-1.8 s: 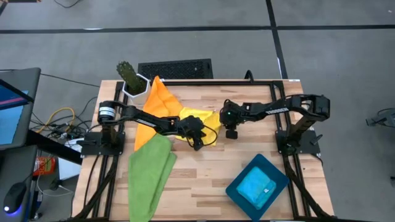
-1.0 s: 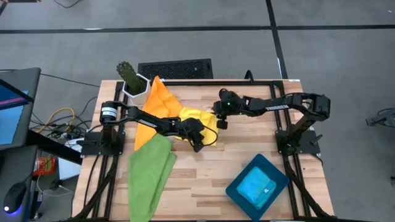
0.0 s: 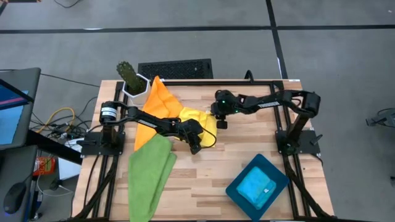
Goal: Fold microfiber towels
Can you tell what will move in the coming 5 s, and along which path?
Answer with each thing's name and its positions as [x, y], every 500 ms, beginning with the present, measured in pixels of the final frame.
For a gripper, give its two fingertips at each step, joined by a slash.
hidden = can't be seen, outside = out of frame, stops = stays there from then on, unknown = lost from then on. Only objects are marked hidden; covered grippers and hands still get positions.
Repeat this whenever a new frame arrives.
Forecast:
robot's left gripper: [202, 142]/[202, 142] [200, 138]/[200, 138] [202, 135]/[202, 135] [206, 144]/[206, 144] [200, 144]/[200, 144] [198, 145]/[198, 145] [189, 138]/[189, 138] [205, 141]/[205, 141] [200, 150]/[200, 150] [192, 158]/[192, 158] [180, 148]/[180, 148]
robot's right gripper: [211, 115]/[211, 111] [211, 115]/[211, 111] [210, 115]/[211, 111] [210, 115]/[210, 111] [209, 105]/[210, 102] [207, 120]/[208, 117] [207, 120]/[208, 117] [202, 121]/[203, 117] [201, 124]/[201, 120] [202, 125]/[203, 121] [201, 128]/[201, 125]

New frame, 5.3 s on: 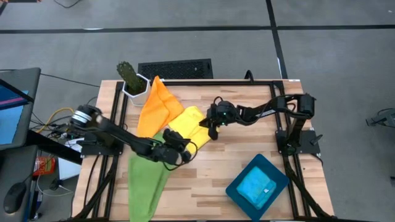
yellow microfiber towel: [191, 129] [191, 129] [191, 129] [201, 134] [204, 135] [203, 135] [203, 135] [203, 135] [203, 135] [205, 133] [207, 131]
robot's left gripper: [191, 139]/[191, 139] [186, 145]/[186, 145] [184, 147]/[184, 147] [186, 147]/[186, 147] [194, 142]/[194, 142] [193, 142]/[193, 142] [183, 114]/[183, 114] [183, 116]/[187, 120] [184, 120]/[188, 124] [187, 120]/[187, 121] [193, 119]/[193, 119]
robot's right gripper: [199, 125]/[199, 123] [200, 126]/[200, 124] [204, 127]/[204, 125] [216, 137]/[216, 136] [216, 133]/[216, 132] [221, 144]/[221, 142] [221, 129]/[221, 128] [215, 117]/[219, 110] [215, 121]/[219, 116] [216, 119]/[218, 117] [217, 114]/[217, 114]

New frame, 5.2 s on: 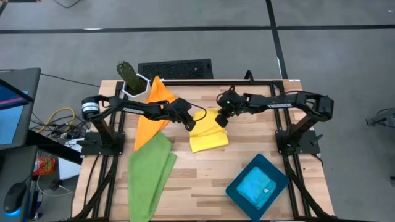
yellow microfiber towel: [207, 130] [208, 135] [209, 139] [209, 144] [210, 148] stops
robot's left gripper: [193, 118]/[193, 118] [195, 127]/[195, 127] [196, 139]/[196, 139] [200, 149]/[200, 149] [200, 157]/[200, 157] [200, 160]/[200, 160] [202, 161]/[202, 162] [201, 163]/[201, 164] [200, 163]/[200, 166] [203, 163]/[203, 163] [204, 168]/[204, 168]
robot's right gripper: [219, 113]/[219, 112] [218, 120]/[219, 120] [223, 129]/[223, 128] [225, 136]/[226, 135] [225, 137]/[226, 135] [225, 137]/[226, 133] [220, 144]/[220, 139] [223, 146]/[223, 142] [222, 145]/[222, 141] [217, 145]/[218, 141] [223, 142]/[224, 138]

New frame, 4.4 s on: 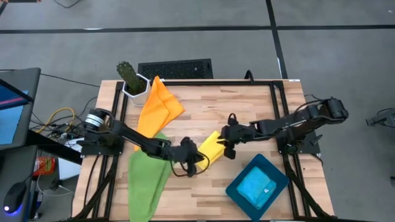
yellow microfiber towel: [210, 150] [210, 150] [210, 150] [209, 151] [209, 149] [216, 149] [222, 159] [238, 177] [248, 187] [253, 183] [254, 182]
robot's left gripper: [204, 158]/[204, 159] [204, 167]/[204, 168] [206, 160]/[206, 160] [201, 153]/[203, 157] [193, 143]/[196, 150] [190, 140]/[193, 146] [187, 137]/[190, 143] [186, 137]/[190, 143] [186, 133]/[190, 139] stops
robot's right gripper: [217, 143]/[218, 138] [223, 143]/[224, 139] [223, 134]/[225, 129] [220, 139]/[225, 131] [221, 141]/[223, 138] [227, 138]/[227, 138] [228, 154]/[228, 154] [250, 178]/[250, 178] [263, 179]/[263, 178] [270, 170]/[270, 169] [267, 171]/[272, 165]

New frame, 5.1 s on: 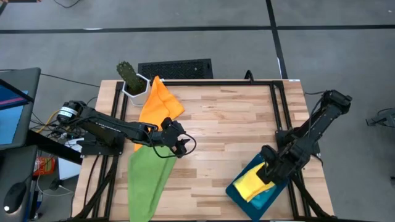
green microfiber towel: [149, 175] [149, 175] [149, 175] [149, 175] [149, 175] [149, 175] [149, 175] [153, 172] [158, 169] [162, 166] [163, 165]
robot's left gripper: [186, 132]/[190, 139] [186, 134]/[190, 141] [186, 134]/[189, 140] [186, 135]/[189, 142] [154, 125]/[158, 131] [143, 145]/[150, 151] [140, 155]/[148, 159] [141, 154]/[149, 159] [144, 147]/[152, 152] [155, 127]/[162, 134] [160, 125]/[165, 133]
robot's right gripper: [262, 172]/[268, 166] [252, 190]/[254, 186] [257, 195]/[258, 193] [256, 195]/[257, 192] [243, 170]/[244, 167] [203, 138]/[204, 131] [166, 134]/[168, 127] [161, 140]/[162, 134] [170, 138]/[170, 138] [170, 131]/[170, 131] [170, 135]/[170, 135]

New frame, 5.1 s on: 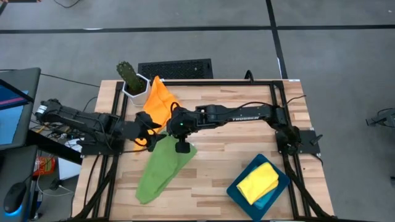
green microfiber towel: [164, 165] [164, 165] [164, 165] [163, 161] [163, 158] [162, 155] [162, 155] [165, 152] [189, 129] [207, 96] [210, 78]
robot's left gripper: [162, 126]/[167, 135] [164, 127]/[167, 135] [169, 129]/[170, 136] [170, 134]/[170, 134] [167, 128]/[167, 128] [159, 129]/[159, 129] [159, 129]/[159, 129] [159, 128]/[159, 128] [170, 113]/[170, 113] [179, 71]/[179, 71] [182, 58]/[182, 58]
robot's right gripper: [170, 135]/[170, 135] [170, 135]/[170, 135] [171, 136]/[171, 135] [171, 135]/[171, 135] [186, 132]/[185, 126] [181, 137]/[181, 131] [179, 133]/[178, 127] [180, 131]/[180, 131] [209, 107]/[209, 107] [239, 60]/[239, 60] [245, 60]/[245, 59]

